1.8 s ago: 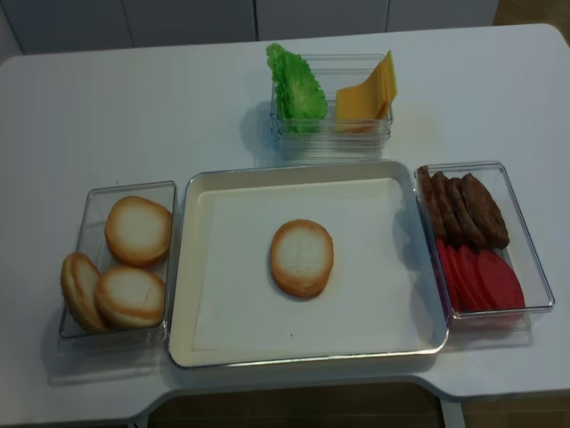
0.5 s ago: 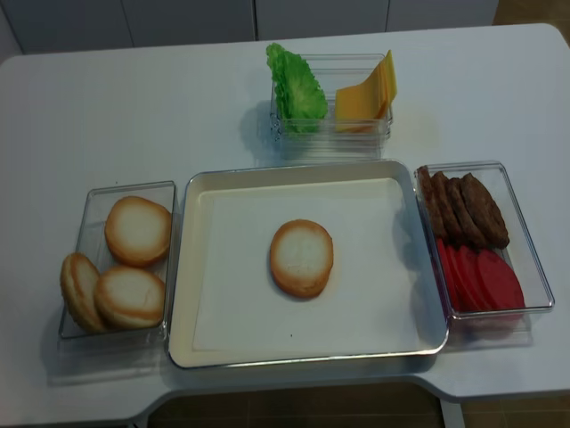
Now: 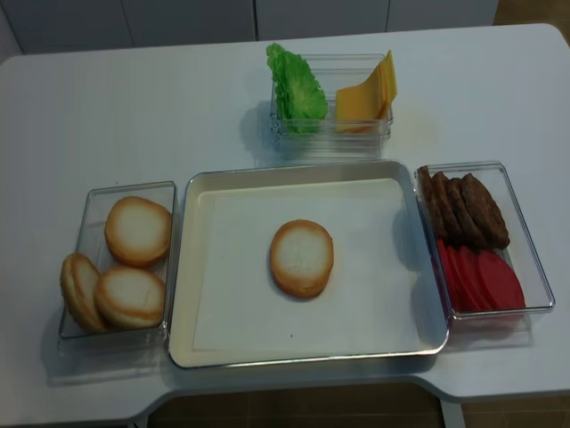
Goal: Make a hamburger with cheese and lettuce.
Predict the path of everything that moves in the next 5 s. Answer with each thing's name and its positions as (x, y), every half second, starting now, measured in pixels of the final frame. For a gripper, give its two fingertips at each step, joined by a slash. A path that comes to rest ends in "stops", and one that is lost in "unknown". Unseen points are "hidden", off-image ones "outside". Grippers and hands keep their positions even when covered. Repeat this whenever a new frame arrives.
black robot gripper: outside outside outside outside (262, 46)/(287, 27) (263, 55)/(288, 36) (265, 68)/(289, 50) (267, 76)/(291, 58) (270, 79)/(292, 61) (273, 80)/(291, 66) (278, 78)/(287, 71)

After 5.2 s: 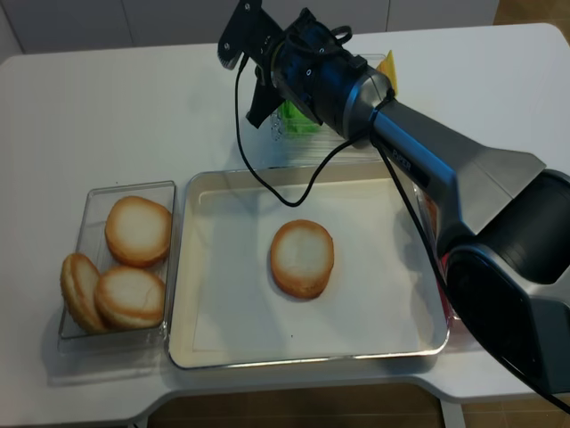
green lettuce leaf: (287, 86) (287, 86) (289, 73) (296, 60) (304, 47) (325, 44) (362, 82) (364, 128) (388, 219) (352, 216) (338, 223)
black robot gripper: (280, 77)/(285, 73) (280, 76)/(285, 72) (281, 60)/(287, 56) (290, 41)/(295, 38) (298, 22)/(304, 19) (320, 7)/(327, 5) (357, 35)/(364, 32) (362, 80)/(370, 77) (383, 177)/(390, 175) (348, 185)/(355, 182) (333, 195)/(339, 193)

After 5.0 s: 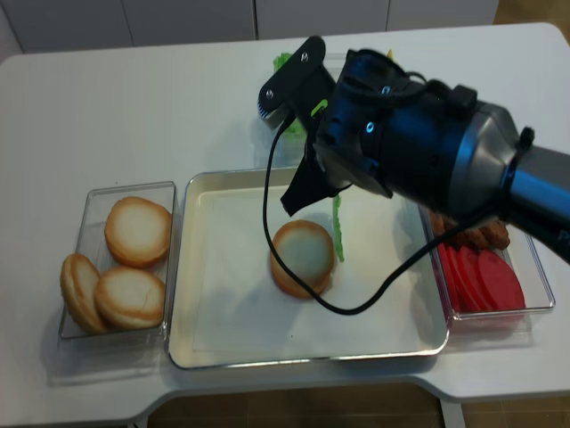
green lettuce leaf: (338, 223) (334, 233) (326, 239) (319, 242) (313, 257) (307, 257) (300, 257) stops
black robot gripper: (333, 195)/(339, 193) (323, 209)/(329, 206) (311, 218)/(317, 215) (304, 221)/(310, 218) (292, 244)/(298, 242) (279, 251)/(305, 241) (266, 257)/(313, 241) (314, 236)/(363, 214) (408, 176)/(466, 158) (492, 198)/(552, 185) outside

